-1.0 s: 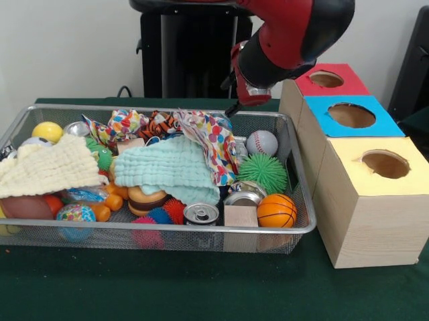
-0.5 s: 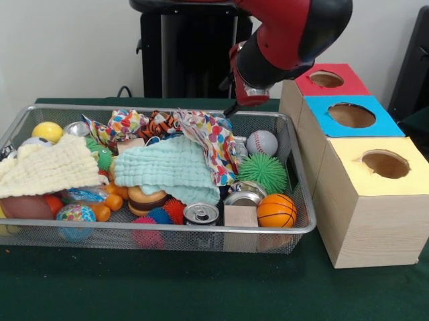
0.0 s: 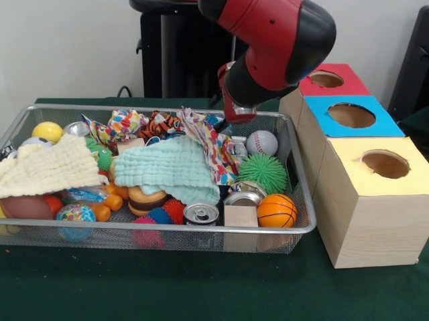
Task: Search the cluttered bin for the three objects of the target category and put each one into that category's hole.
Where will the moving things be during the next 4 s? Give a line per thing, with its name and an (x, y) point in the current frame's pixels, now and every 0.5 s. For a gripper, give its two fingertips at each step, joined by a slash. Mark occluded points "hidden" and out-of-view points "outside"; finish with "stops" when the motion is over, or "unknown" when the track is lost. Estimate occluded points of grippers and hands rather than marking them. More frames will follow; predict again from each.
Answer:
plastic-wrapped blue ball: (215, 126) (213, 128) (214, 130) (218, 133) (221, 133) (220, 128) stops
gripper: (212, 125)/(208, 106) (207, 132)/(203, 113) (208, 132)/(204, 113) (207, 120)/(207, 120) (208, 119)/(208, 119) (227, 106)/(227, 106) (239, 102)/(239, 102) (243, 108)/(240, 99) (240, 115)/(234, 95)

